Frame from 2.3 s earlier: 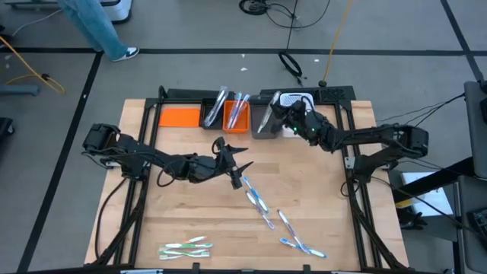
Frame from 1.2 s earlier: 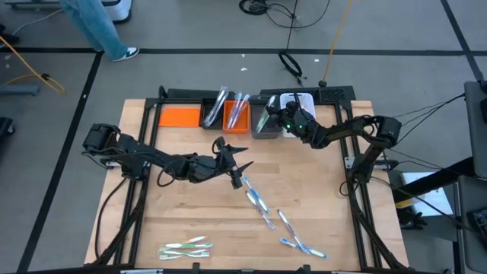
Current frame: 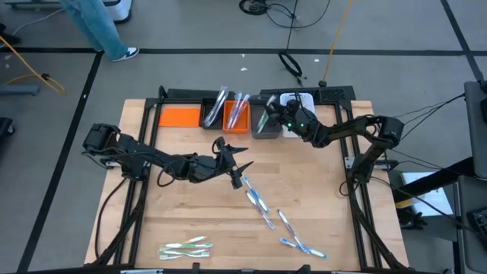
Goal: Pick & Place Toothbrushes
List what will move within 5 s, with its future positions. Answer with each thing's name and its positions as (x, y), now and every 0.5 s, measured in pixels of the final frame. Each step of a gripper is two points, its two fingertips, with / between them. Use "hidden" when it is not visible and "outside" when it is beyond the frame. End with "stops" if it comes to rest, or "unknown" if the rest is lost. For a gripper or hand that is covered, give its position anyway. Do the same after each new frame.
purple and white toothbrush: (293, 231) (293, 231) (293, 231) (293, 231) (293, 231) (293, 231) (293, 228) (292, 219) (291, 211) (281, 182) (273, 163)
robot's right gripper: (264, 106)/(271, 104) (262, 113)/(267, 110) (255, 151)/(258, 144) (266, 194)/(267, 186) (281, 219)/(283, 211) (285, 224)/(288, 216) (284, 225)/(287, 218) (286, 222)/(286, 222) (284, 205)/(284, 205) (275, 175)/(275, 175) (271, 156)/(271, 156)

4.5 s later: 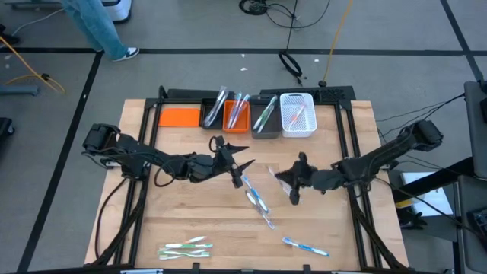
purple and white toothbrush: (281, 182) (273, 163) (266, 157) (264, 152) (264, 151) (264, 151) (263, 151) (263, 151) (247, 139) (227, 119) (218, 106)
robot's left gripper: (249, 147)/(255, 160) (254, 151)/(258, 165) (256, 148)/(259, 161) (257, 145)/(260, 157) (261, 145)/(264, 157) (263, 147)/(265, 157) (264, 155)/(264, 156) (264, 155)/(265, 156) (246, 140)/(247, 141) (226, 121)/(227, 122) (214, 105)/(214, 105)
robot's right gripper: (275, 175)/(275, 175) (271, 156)/(271, 156) (266, 150)/(266, 150) (265, 145)/(265, 145) (265, 145)/(265, 145) (264, 145)/(264, 145) (264, 146)/(264, 146) (263, 148)/(264, 145) (265, 153)/(269, 142) (265, 155)/(268, 144) (265, 157)/(268, 147)

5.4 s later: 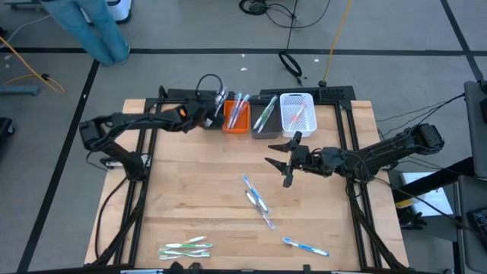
pale green and white toothbrush: (184, 253) (184, 253) (184, 253) (184, 253) (184, 253) (184, 254) (184, 254) (183, 254) (183, 252) (188, 241) (193, 232)
robot's left gripper: (215, 105)/(215, 106) (213, 107)/(214, 108) (210, 107)/(215, 110) (214, 109)/(222, 114) (219, 146)/(222, 154) (200, 190)/(201, 200) (189, 229)/(190, 239) (179, 244)/(181, 254) (178, 246)/(179, 252) (183, 243)/(183, 245) (185, 238)/(185, 239)

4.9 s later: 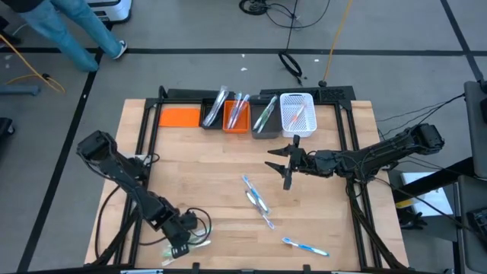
pale green and white toothbrush: (189, 237) (208, 213) (227, 188) (240, 163) (248, 151) (254, 151) (257, 154) (256, 155) (256, 155) (261, 140) (264, 119)
robot's left gripper: (184, 241)/(184, 243) (201, 218)/(201, 220) (224, 188)/(224, 190) (242, 164)/(242, 165) (246, 153)/(247, 154) (255, 156)/(255, 157) (258, 158)/(259, 159) (258, 157)/(259, 160) (256, 151)/(258, 158) (249, 143)/(255, 156) (248, 152)/(254, 165)
robot's right gripper: (265, 161)/(267, 152) (265, 161)/(267, 152) (265, 161)/(267, 152) (265, 161)/(267, 151) (265, 158)/(267, 149) (258, 158)/(260, 149) (256, 156)/(258, 147) (257, 152)/(257, 151) (257, 152)/(257, 151) (258, 140)/(259, 139) (265, 117)/(265, 116)

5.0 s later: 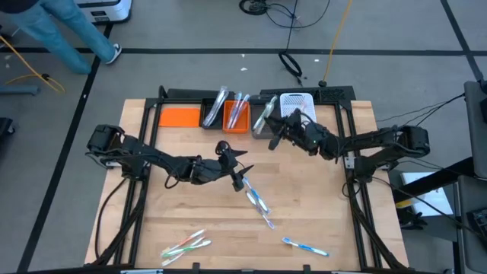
robot's right gripper: (265, 117)/(265, 116) (268, 105)/(269, 105) (266, 106)/(266, 106) (265, 109)/(266, 109) (263, 111)/(266, 110) (261, 112)/(268, 109) (252, 133)/(255, 127) (252, 171)/(254, 163) (257, 185)/(261, 176) (255, 191)/(259, 182) (253, 193)/(256, 187)

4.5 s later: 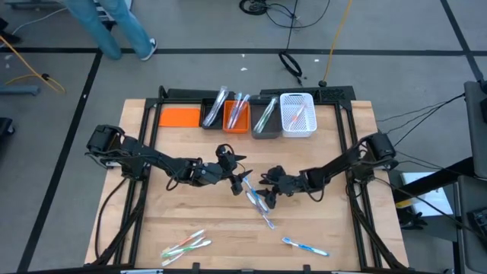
blue and white toothbrush: (256, 195) (256, 195) (256, 191) (257, 182) (258, 172) (263, 158) (265, 155) (259, 159) stops
robot's left gripper: (247, 157)/(253, 170) (247, 157)/(253, 170) (247, 157)/(252, 170) (247, 157)/(253, 170) (250, 154)/(256, 167) (252, 152)/(258, 165) (252, 152)/(258, 165) (256, 153)/(260, 167) (257, 153)/(260, 167) (260, 160)/(260, 161) (260, 161)/(260, 161)
robot's right gripper: (255, 191)/(259, 182) (253, 193)/(256, 187) (254, 194)/(255, 193) (253, 188)/(254, 188) (256, 172)/(256, 172) (262, 156)/(262, 156) (266, 152)/(266, 152) (259, 158)/(259, 158) stops

